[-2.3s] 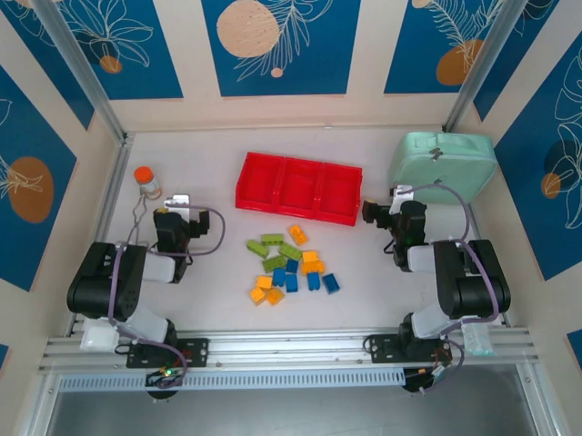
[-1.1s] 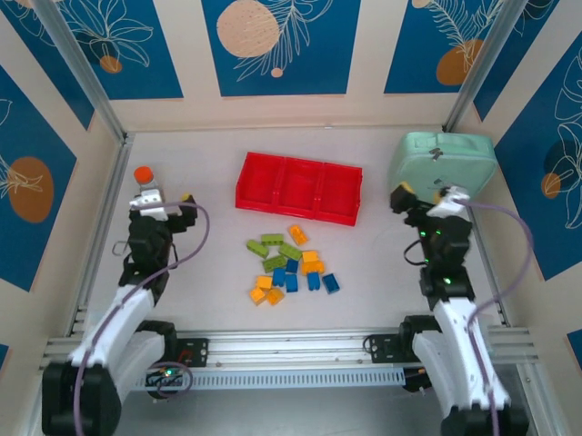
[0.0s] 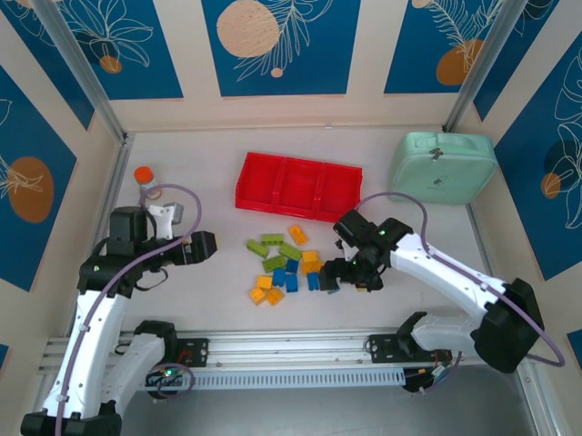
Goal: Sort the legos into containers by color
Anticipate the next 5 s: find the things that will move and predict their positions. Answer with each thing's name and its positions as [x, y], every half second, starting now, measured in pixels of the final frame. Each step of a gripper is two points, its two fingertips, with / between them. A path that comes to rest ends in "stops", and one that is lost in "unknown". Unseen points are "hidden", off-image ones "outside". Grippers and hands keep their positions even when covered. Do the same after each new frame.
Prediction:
blue lego brick: [331, 283] [331, 283] [331, 284] [333, 284] [336, 282] [339, 279] [339, 264] [334, 225] [333, 183] [338, 187] [336, 193]
blue lego brick: [314, 281] [314, 281] [314, 280] [315, 278] [317, 274] [318, 270] stops
small orange lego brick: [310, 257] [310, 257] [310, 256] [310, 254] [310, 250] [309, 247] stops
robot's left gripper: [188, 244]/[215, 240] [180, 243]/[209, 240] [176, 243]/[206, 240] [197, 246]/[221, 245] [211, 252]/[236, 253] [224, 253]/[250, 263] [219, 256]/[244, 267] [219, 255]/[245, 266] [220, 254]/[245, 266] [223, 255]/[247, 267] [227, 256]/[249, 269]
robot's right gripper: [328, 288]/[359, 288] [322, 292]/[351, 290] [327, 291]/[350, 288] [329, 288]/[349, 286] [333, 287]/[352, 288] [335, 285]/[351, 286] [336, 272]/[344, 271] [331, 215]/[339, 216] [329, 185]/[337, 186] [327, 182]/[346, 186] [309, 226]/[338, 223]

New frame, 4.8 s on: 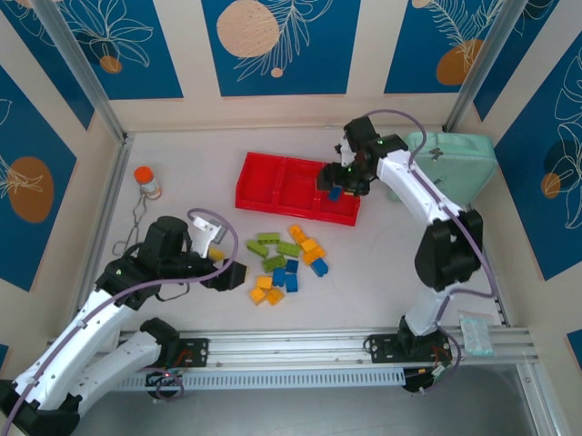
blue lego brick: [319, 267] [319, 267] [319, 267] [317, 269] [316, 271] hidden [336, 186] [335, 197] [335, 203] hidden hidden
robot's right gripper: [322, 190]/[345, 192] [312, 269]/[341, 260] [314, 277]/[336, 265] [314, 274]/[327, 265] [316, 278]/[323, 272] [324, 202]/[333, 200] [331, 190]/[339, 190] [325, 198]/[342, 198] [317, 198]/[344, 197] [309, 230]/[340, 226] [309, 250]/[336, 244]

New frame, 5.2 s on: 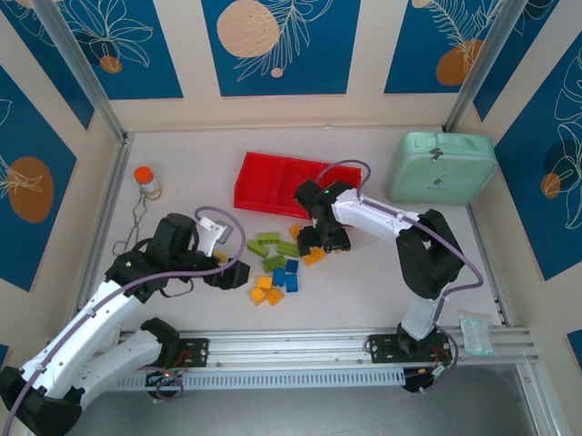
small orange lego brick: [309, 245] [309, 246] [310, 246] [310, 246] [310, 246] [311, 246] [310, 245] [297, 206] [292, 189] [295, 184] [304, 203]
robot's right gripper: [311, 254]/[337, 250] [305, 245]/[330, 241] [304, 245]/[324, 237] [304, 246]/[320, 239] [304, 246]/[319, 240] [305, 246]/[318, 241] [305, 246]/[316, 241] [293, 201]/[304, 198] [289, 185]/[299, 184] [291, 182]/[302, 182] [284, 187]/[306, 187]

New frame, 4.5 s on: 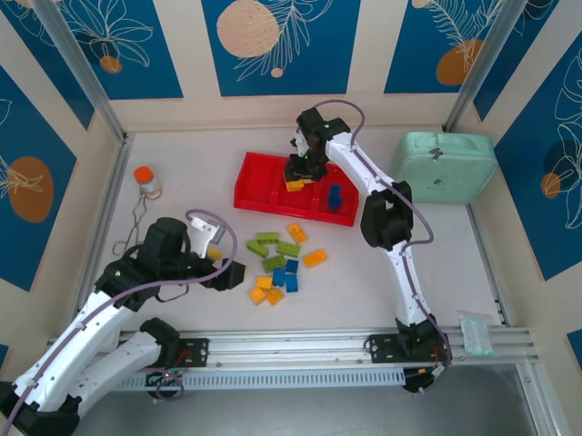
small orange lego brick: [295, 184] [304, 203] hidden hidden hidden hidden hidden [304, 203] stops
long orange lego brick: [315, 258] [315, 258] [315, 258] [315, 258] [315, 258] [317, 258] [309, 235] [295, 191] [295, 189] stops
robot's right gripper: [291, 182]/[302, 182] [284, 187]/[306, 187] [301, 209]/[334, 206] [310, 265]/[339, 254] [306, 264]/[332, 253] [308, 264]/[329, 254] [300, 242]/[318, 235] [287, 192]/[305, 187] [288, 186]/[305, 181] [284, 187]/[310, 176] [295, 191]/[325, 185]

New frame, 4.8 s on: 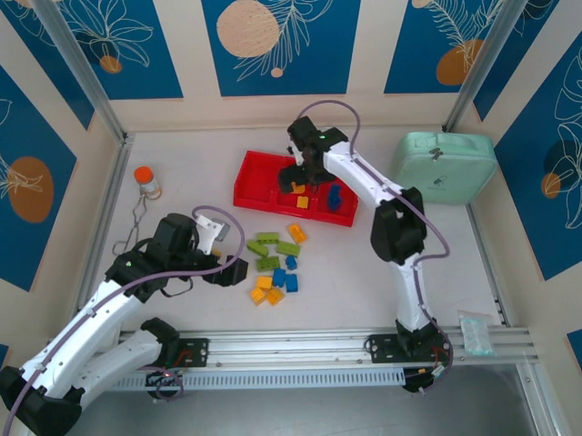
orange lego brick: [296, 233] [296, 233] [296, 233] [297, 233] [296, 235] [290, 217] [287, 198] [288, 191] [286, 197] stops
robot's left gripper: [221, 255]/[247, 266] [221, 255]/[247, 266] [222, 256]/[248, 267] [222, 256]/[248, 267] [222, 256]/[248, 267] [222, 256]/[248, 267] [222, 255]/[247, 267] [222, 256]/[247, 267] [223, 256]/[247, 267] [222, 258]/[249, 266] [234, 248]/[263, 258]
robot's right gripper: [290, 189]/[319, 180] [291, 223]/[318, 216] [290, 242]/[311, 236] [289, 235]/[307, 228] [294, 238]/[304, 233] [286, 227]/[294, 223] [286, 188]/[294, 188] [283, 189]/[293, 190] [277, 187]/[300, 189] [291, 197]/[322, 196] [326, 227]/[357, 226]

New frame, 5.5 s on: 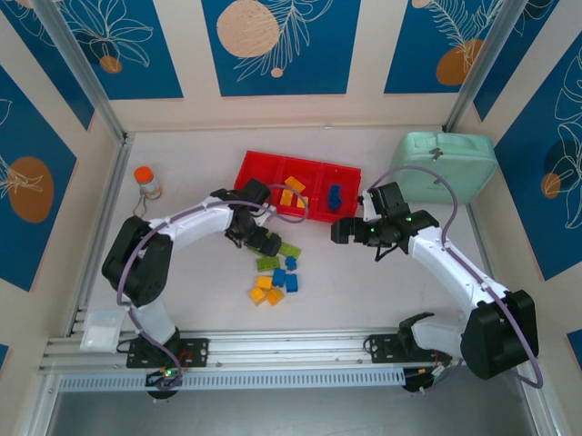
green lego brick: [257, 248] [257, 248] hidden hidden hidden [256, 176] [258, 178] stops
robot's left gripper: [245, 239]/[272, 251] [249, 240]/[272, 251] [248, 246]/[267, 255] [245, 244]/[262, 252] [230, 204]/[250, 208] [245, 177]/[263, 179] [237, 177]/[267, 180] [231, 213]/[263, 215] [253, 237]/[283, 241] [257, 236]/[280, 237] [254, 235]/[273, 233]
robot's right gripper: [337, 235]/[366, 236] [336, 234]/[366, 236] [337, 234]/[366, 236] [337, 234]/[366, 236] [345, 231]/[375, 235] [356, 234]/[384, 240] [357, 236]/[384, 241] [356, 236]/[383, 243] stops

